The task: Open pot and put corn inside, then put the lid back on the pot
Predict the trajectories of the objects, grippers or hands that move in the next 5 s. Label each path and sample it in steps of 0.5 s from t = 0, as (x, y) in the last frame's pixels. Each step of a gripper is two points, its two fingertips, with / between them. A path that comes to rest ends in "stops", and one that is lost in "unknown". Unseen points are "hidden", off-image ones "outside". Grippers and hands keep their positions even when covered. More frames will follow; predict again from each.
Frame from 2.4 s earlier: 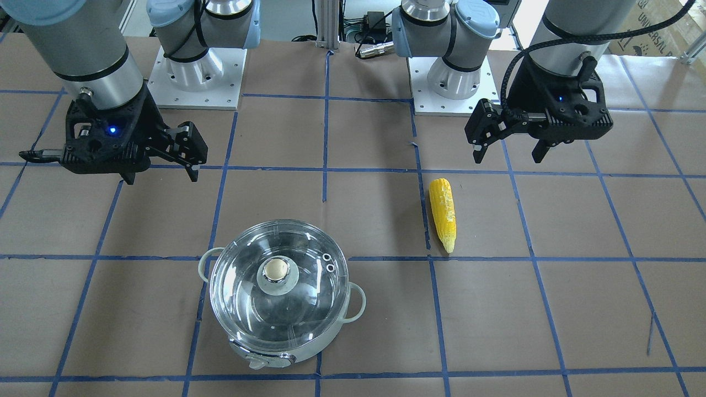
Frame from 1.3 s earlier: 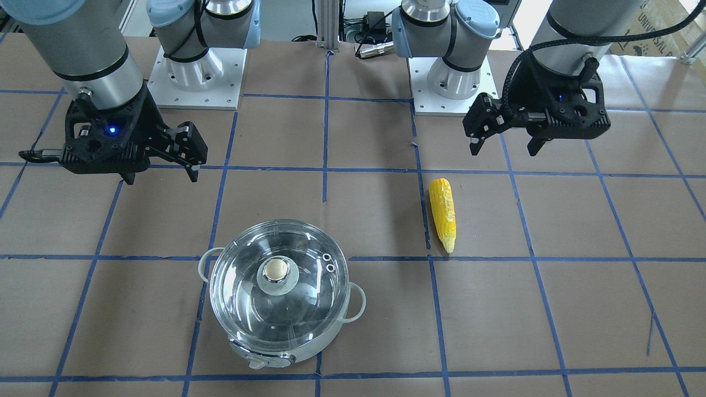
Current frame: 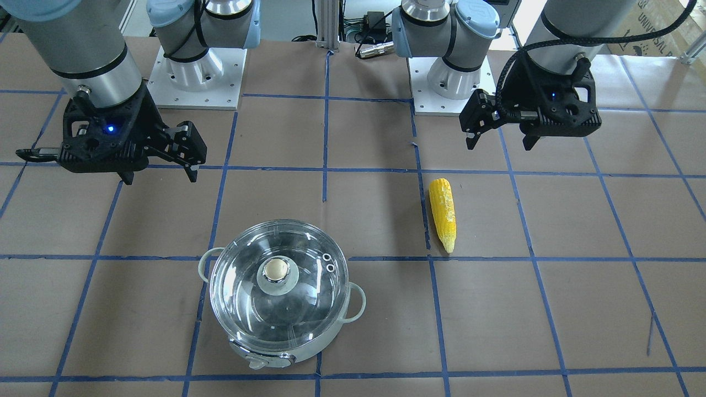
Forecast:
glass pot lid: (279, 282) (279, 282) (279, 282) (279, 282) (279, 282) (279, 282) (279, 282) (276, 282) (274, 279) (272, 274) (260, 261)
robot's left gripper: (521, 149)/(469, 148) (521, 151)/(469, 150) (522, 152)/(470, 151) (522, 152)/(470, 152) (522, 153)/(470, 152) (522, 152)/(470, 152) (523, 152)/(471, 152) (523, 153)/(471, 152) (524, 153)/(472, 152) (524, 153)/(472, 152) (502, 185)/(455, 182)
robot's right gripper: (194, 181)/(135, 183) (203, 182)/(144, 185) (268, 204)/(210, 212) (291, 238)/(238, 247) (296, 265)/(244, 273) (298, 276)/(247, 284) (295, 277)/(250, 284) (287, 278)/(260, 282) (286, 274)/(259, 279) (285, 268)/(256, 272) (275, 255)/(245, 259)

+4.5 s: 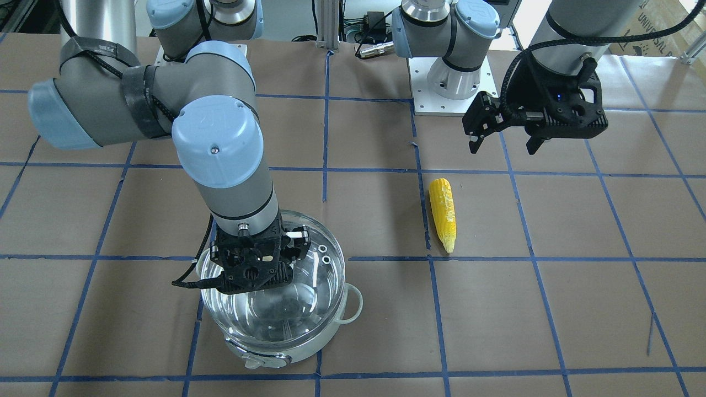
glass pot lid: (272, 273) (259, 260) (227, 237) (184, 213) (144, 189) (145, 181) (138, 171) (135, 165) stops
yellow corn cob: (442, 214) (442, 214) (442, 214) (442, 214) (442, 214) (443, 215) (448, 219) (442, 228) (427, 239) (380, 253) (321, 269)
robot's left gripper: (524, 154)/(471, 153) (501, 186)/(455, 184) (494, 216)/(455, 213) (476, 218)/(440, 214) (466, 216)/(431, 211) (458, 216)/(430, 211) (452, 217)/(438, 215) (457, 229)/(446, 228) (436, 240)/(424, 239) (359, 257)/(346, 259) (291, 271)/(279, 274)
robot's right gripper: (285, 267)/(256, 272) (274, 254)/(244, 258) (243, 228)/(210, 231) (176, 192)/(140, 195) (155, 179)/(120, 183) (158, 172)/(124, 176) (145, 159)/(113, 162) stops

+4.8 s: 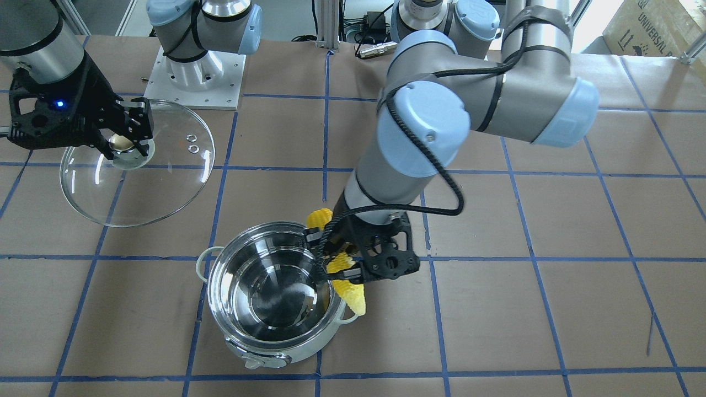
glass pot lid: (138, 163) (136, 163) (135, 163) (135, 163) (135, 163) (156, 177) (199, 204) (239, 230) (267, 254) (279, 267) (278, 271)
yellow corn cob: (336, 261) (298, 280) (284, 288) stops
robot's left gripper: (310, 264)/(297, 267) (288, 283)/(276, 286) (290, 287)/(278, 290) (301, 288)/(272, 293) (325, 277)/(273, 285) (422, 245)/(365, 246) (538, 155)/(480, 151) (540, 131)/(486, 129) (542, 136)/(488, 135) (540, 134)/(486, 136) (532, 142)/(477, 142)
robot's right gripper: (145, 154)/(115, 157) (144, 154)/(114, 157) (144, 155)/(113, 157) (144, 155)/(113, 157) (144, 154)/(113, 157) (155, 154)/(123, 156) (207, 182)/(175, 185) (257, 224)/(227, 228) (293, 252)/(264, 257) (295, 265)/(267, 269) (290, 267)/(262, 271)

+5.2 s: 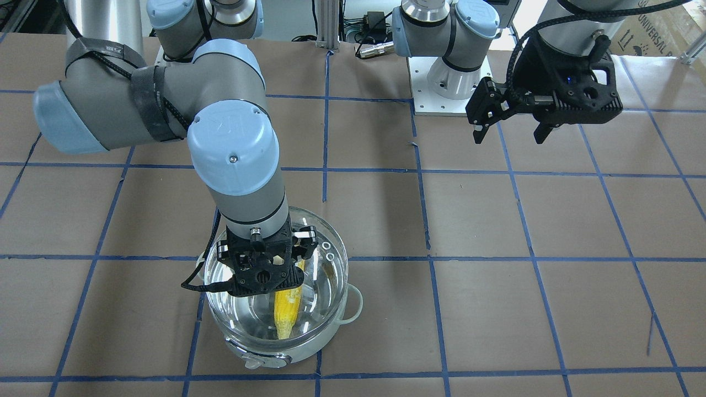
robot's left gripper: (531, 144)/(476, 143) (535, 147)/(479, 144) (549, 148)/(492, 145) stops
robot's right gripper: (289, 267)/(261, 272) (290, 273)/(262, 277) (289, 275)/(262, 279) (289, 275)/(262, 280) (290, 275)/(262, 280) (289, 275)/(260, 280) (289, 276)/(252, 282) (273, 269)/(219, 276) (203, 231)/(139, 234) (175, 184)/(114, 186) (179, 173)/(119, 174)

